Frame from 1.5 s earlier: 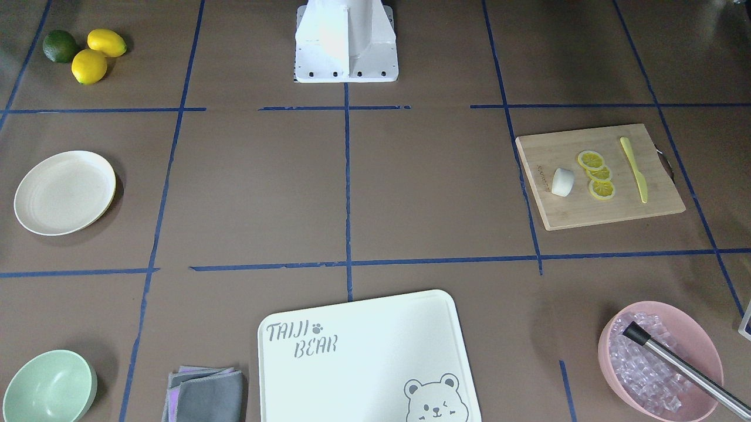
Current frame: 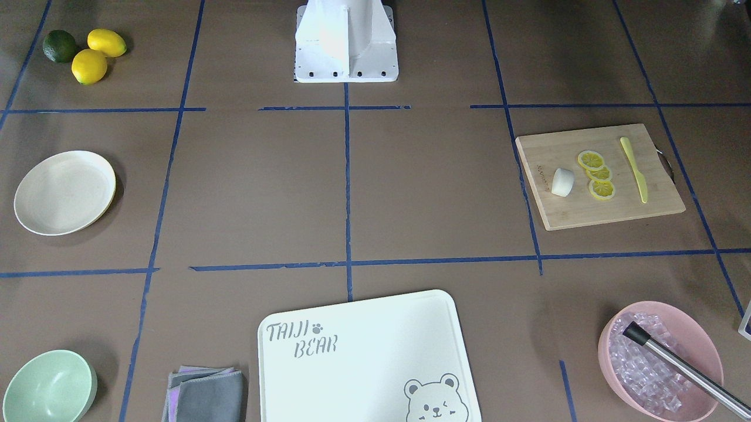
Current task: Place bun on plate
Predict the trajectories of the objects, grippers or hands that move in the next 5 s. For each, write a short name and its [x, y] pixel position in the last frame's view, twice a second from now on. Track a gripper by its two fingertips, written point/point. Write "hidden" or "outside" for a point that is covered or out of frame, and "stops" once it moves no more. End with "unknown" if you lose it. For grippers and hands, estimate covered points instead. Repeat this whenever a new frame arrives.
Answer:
round white plate: [65, 192] [65, 192] [65, 192] [65, 192] [68, 190] [92, 187] [135, 185] [194, 185] [265, 187] [337, 190] [349, 191]
robot's right gripper: outside [13, 187]/outside [34, 186]/outside [39, 187]/outside [31, 190]/[20, 190] [33, 184]/[31, 184] [62, 174]/[60, 174] [186, 178]/[185, 178] [293, 172]/[292, 171] [310, 179]/[308, 179] [312, 183]/[296, 181]

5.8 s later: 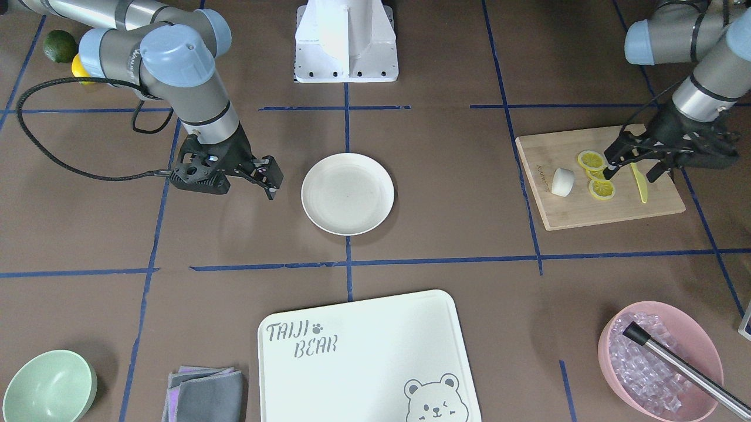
small white bun: [563, 182] [563, 182] [563, 182] [563, 182] [564, 183] [563, 183] [510, 186] [456, 188] [403, 191] [371, 191] [350, 192]
robot's left gripper: [648, 180]/[607, 177] [610, 177]/[570, 174] [590, 176]/[552, 173] [580, 184]/[544, 181] [576, 187]/[550, 185] [566, 186]/[556, 185] [555, 185]/[547, 184] [506, 187]/[496, 187] [405, 190]/[396, 191] [356, 188]/[346, 190] [352, 193]/[343, 195]
robot's right gripper: [272, 197]/[230, 191] [218, 209]/[170, 206] [188, 215]/[138, 212] [177, 217]/[127, 214] [166, 217]/[116, 213] [143, 216]/[92, 212] [80, 221]/[24, 219] outside outside outside outside

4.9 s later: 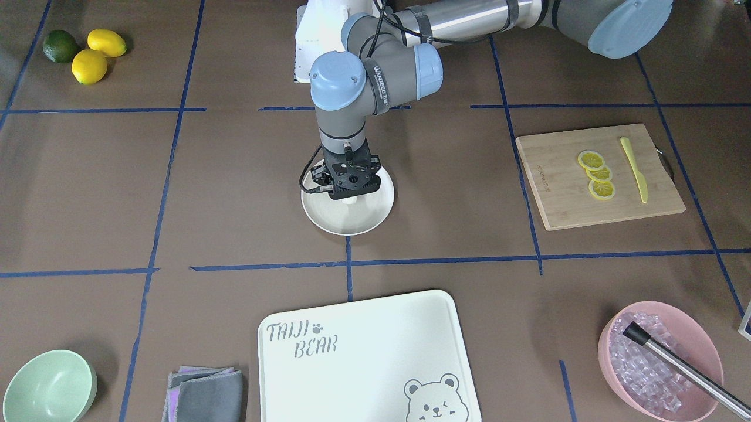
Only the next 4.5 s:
robot's left gripper: [352, 192]/[344, 193] [356, 193]/[338, 197] [374, 192]/[335, 200] [461, 189]/[415, 195] [621, 195]/[570, 192] outside/[724, 179] outside outside outside outside

